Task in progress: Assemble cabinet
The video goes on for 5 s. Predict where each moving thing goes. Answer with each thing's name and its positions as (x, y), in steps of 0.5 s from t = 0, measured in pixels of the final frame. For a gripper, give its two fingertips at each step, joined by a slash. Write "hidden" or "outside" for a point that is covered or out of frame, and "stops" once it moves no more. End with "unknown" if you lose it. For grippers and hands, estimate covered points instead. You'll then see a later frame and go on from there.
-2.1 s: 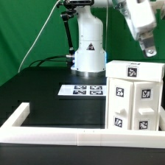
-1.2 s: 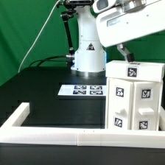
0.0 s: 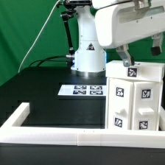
white cabinet top: (135, 71) (135, 71) (135, 71) (135, 71) (137, 71) (136, 71) (134, 71) (134, 71) (135, 70) (140, 70) (143, 69)
white cabinet body with doors: (134, 107) (133, 107) (133, 107) (133, 107) (134, 107) (134, 107) (133, 107) (133, 107) (134, 107) (137, 106) (139, 105)
gripper: (131, 65)/(153, 56) (133, 71)/(143, 62) (129, 73)/(137, 67) (125, 73)/(139, 67) (123, 72)/(146, 68) (122, 72)/(148, 68) (122, 71)/(147, 69) (125, 70)/(146, 69) (128, 69)/(143, 70) (127, 68)/(147, 69) (128, 59)/(151, 58)

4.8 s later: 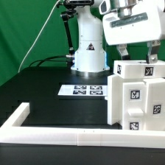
gripper: (127, 63)/(149, 64) (129, 57)/(153, 56) (123, 60)/(159, 57) (122, 62)/(160, 56) (127, 63)/(156, 56) (131, 64)/(148, 56) (141, 65)/(140, 58) (146, 67)/(133, 60) (144, 73)/(131, 65) (139, 74)/(131, 68) (132, 75)/(133, 69)

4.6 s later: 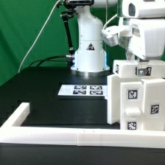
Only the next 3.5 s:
white cabinet body with doors: (138, 105) (137, 106) (135, 106) (134, 106) stops
gripper: (139, 75)/(131, 68) (131, 75)/(134, 69) (128, 74)/(143, 69) (127, 73)/(148, 70) (127, 71)/(152, 70) (128, 71)/(153, 71) (122, 63)/(158, 62) (122, 58)/(159, 57)

